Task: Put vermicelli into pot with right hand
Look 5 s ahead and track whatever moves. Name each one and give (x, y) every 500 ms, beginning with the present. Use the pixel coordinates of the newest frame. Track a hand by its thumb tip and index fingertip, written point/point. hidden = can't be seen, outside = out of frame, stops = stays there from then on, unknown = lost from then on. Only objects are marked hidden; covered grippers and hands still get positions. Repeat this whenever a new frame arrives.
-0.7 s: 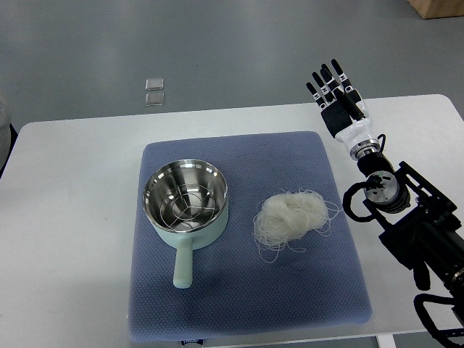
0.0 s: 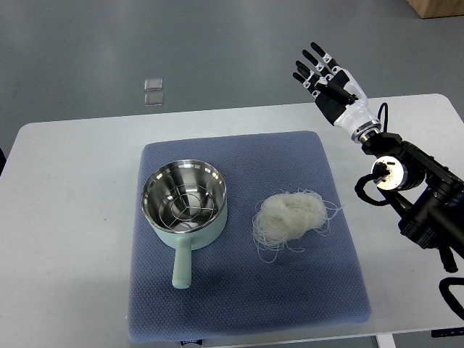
white vermicelli bundle: (292, 217) (292, 217) (292, 217) (292, 217) (291, 219) (296, 205) (261, 168) (198, 123) (178, 175) (185, 192) (184, 198)
right robot hand: (318, 86)/(313, 44) (305, 138)/(282, 103) (292, 190)/(250, 163) (292, 221)/(254, 191) (293, 237)/(256, 205) (289, 214)/(267, 190) (249, 169)/(231, 146) (185, 125)/(160, 98) (164, 175)/(144, 149) (176, 192)/(146, 168) (191, 135)/(170, 92)

